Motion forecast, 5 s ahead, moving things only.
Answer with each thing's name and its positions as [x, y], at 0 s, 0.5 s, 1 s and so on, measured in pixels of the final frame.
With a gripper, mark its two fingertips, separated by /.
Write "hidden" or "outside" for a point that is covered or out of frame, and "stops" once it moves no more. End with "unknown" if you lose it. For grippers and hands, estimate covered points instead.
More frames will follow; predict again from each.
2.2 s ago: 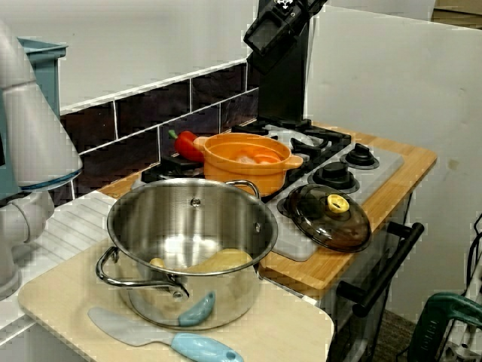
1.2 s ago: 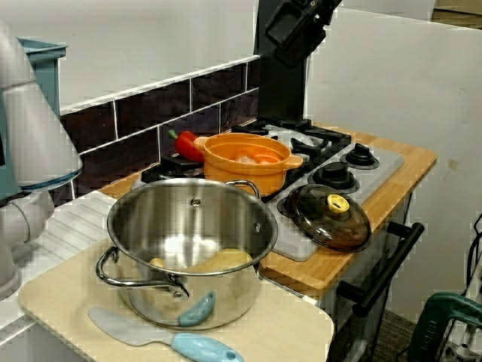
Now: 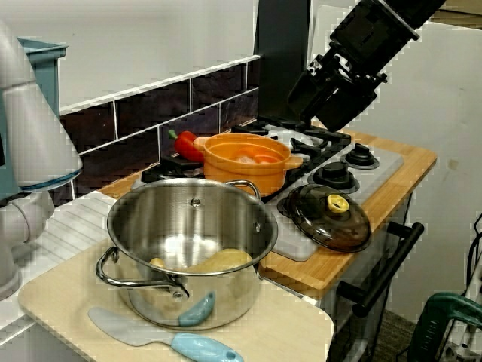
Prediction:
black robot gripper: [297, 113]/[327, 125] [319, 133]/[348, 147] [329, 148]/[356, 162] [337, 162]/[361, 177] [343, 169]/[367, 184] [337, 176]/[364, 188] [331, 184]/[362, 193] [324, 192]/[359, 197] [323, 194]/[358, 199] stops

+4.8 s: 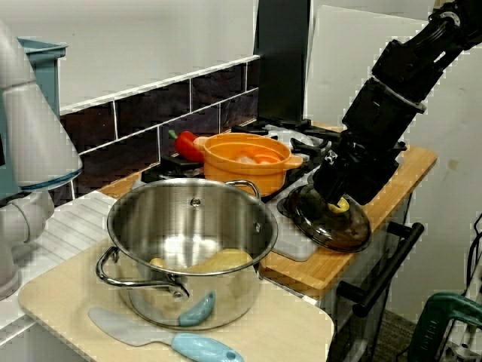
glass lid with yellow knob: [329, 218] [329, 218] [323, 214] [318, 212] [316, 212] [316, 215] stops
black robot gripper: [323, 196]/[358, 201] [323, 198]/[358, 203] [317, 199]/[349, 204] [311, 198]/[342, 203] [313, 198]/[341, 203] [323, 202]/[344, 207] [334, 207]/[346, 210] [324, 202]/[350, 205] [314, 198]/[354, 201] [309, 199]/[350, 201] [304, 200]/[345, 201]

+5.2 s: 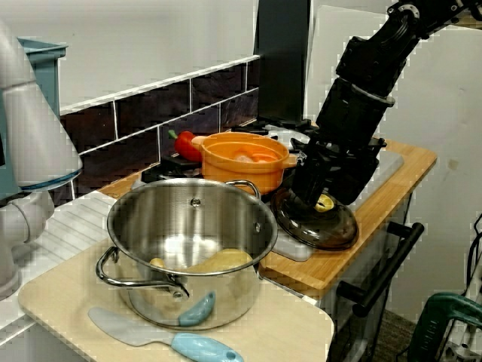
glass lid with yellow knob: [316, 217] [314, 218] [313, 218] [317, 219] [325, 219] stops
black robot gripper: [302, 201]/[343, 201] [309, 202]/[341, 203] [316, 202]/[339, 204] [325, 205]/[344, 206] [337, 208]/[353, 210] [327, 210]/[353, 208] [318, 211]/[353, 207] [309, 213]/[353, 206] [307, 210]/[351, 206] [309, 207]/[349, 206] [315, 208]/[349, 207]

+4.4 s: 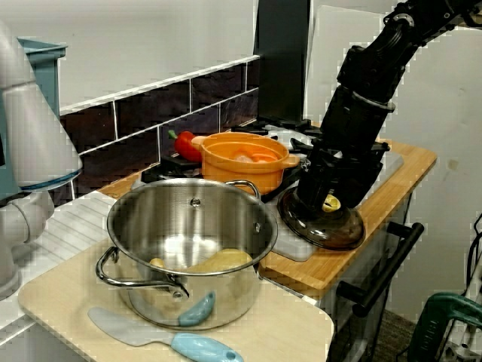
glass lid with yellow knob: [322, 217] [324, 218] [325, 219] [324, 205] [322, 191] [322, 169] [322, 141] [335, 124] [349, 107] [340, 96] [325, 97]
black robot gripper: [307, 207]/[349, 205] [314, 207]/[349, 207] [320, 208]/[348, 209] [318, 194]/[346, 194] [316, 180]/[344, 180] [317, 157]/[345, 158] [319, 128]/[347, 130] [333, 111]/[360, 115] [347, 94]/[373, 100] [342, 82]/[363, 91] [326, 83]/[347, 91]

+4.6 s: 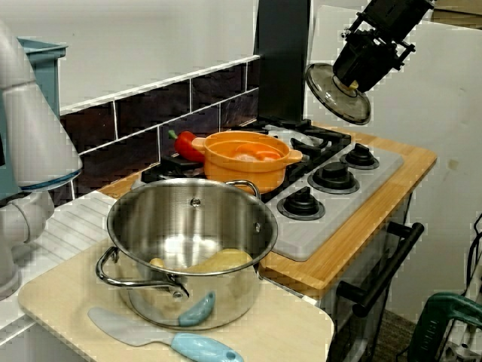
glass lid with yellow knob: [338, 94] [322, 98] [305, 102] [289, 106] [283, 110] [281, 114] [278, 118] [276, 125] [274, 132] stops
black robot gripper: [340, 80]/[361, 89] [322, 83]/[344, 92] [304, 87]/[326, 95] [286, 91]/[308, 98] [277, 95]/[301, 102] [271, 100]/[297, 106] [265, 105]/[294, 110] [264, 109]/[292, 115] [262, 114]/[291, 120] [258, 114]/[290, 121] [252, 112]/[290, 120]

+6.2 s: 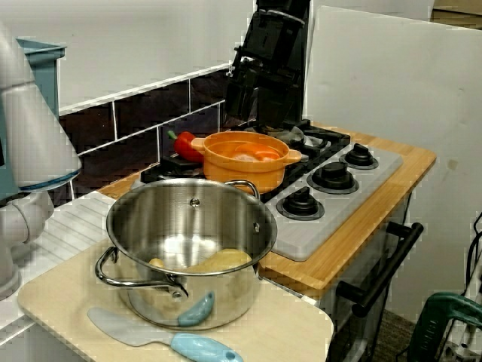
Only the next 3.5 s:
black robot gripper: [233, 118]/[271, 126] [232, 120]/[269, 127] [230, 124]/[266, 131] [226, 131]/[261, 138] [221, 138]/[256, 145] [214, 142]/[248, 147] [206, 146]/[240, 150] [200, 149]/[234, 152]

